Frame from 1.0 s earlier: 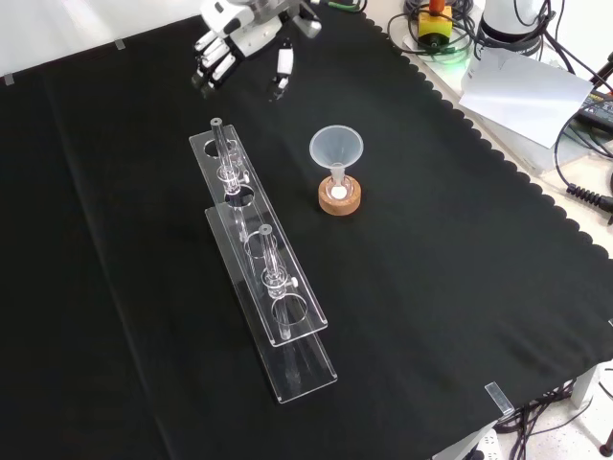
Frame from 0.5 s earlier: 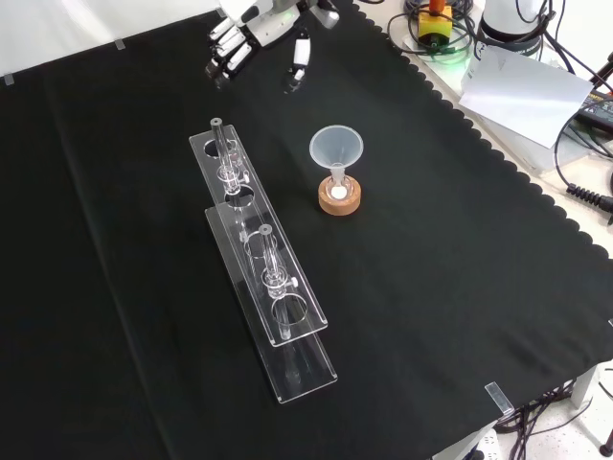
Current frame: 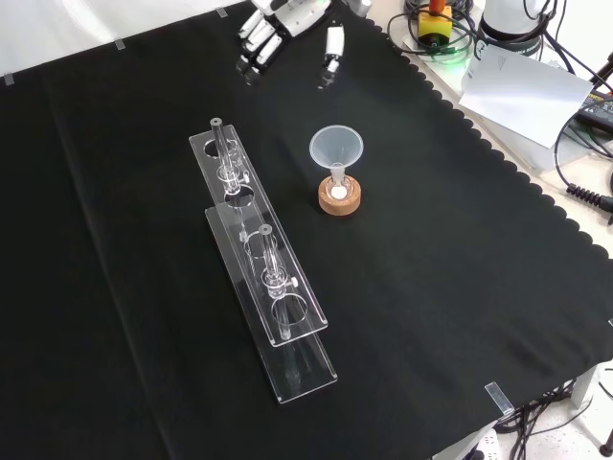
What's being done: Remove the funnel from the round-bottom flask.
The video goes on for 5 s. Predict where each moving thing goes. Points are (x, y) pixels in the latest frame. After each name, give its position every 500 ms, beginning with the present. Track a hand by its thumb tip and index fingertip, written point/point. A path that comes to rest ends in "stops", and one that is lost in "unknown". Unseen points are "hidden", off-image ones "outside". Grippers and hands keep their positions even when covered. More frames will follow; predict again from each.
white five-fingered robot hand: (323, 86)/(251, 81) (353, 89)/(279, 93) (366, 108)/(289, 119) (380, 129)/(302, 145) (383, 139)/(307, 158) (378, 147)/(304, 166) (374, 150)/(305, 168) (369, 149)/(310, 164) (363, 143)/(312, 155) (368, 136)/(309, 150) (380, 133)/(302, 153)

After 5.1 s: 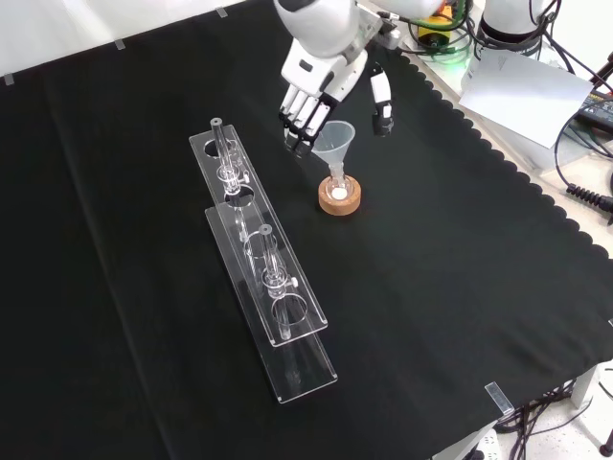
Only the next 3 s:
white five-fingered robot hand: (382, 132)/(301, 154) (374, 130)/(294, 150) (371, 137)/(295, 158) (364, 139)/(295, 162) (361, 136)/(299, 159) (364, 133)/(303, 155) (364, 129)/(303, 149)

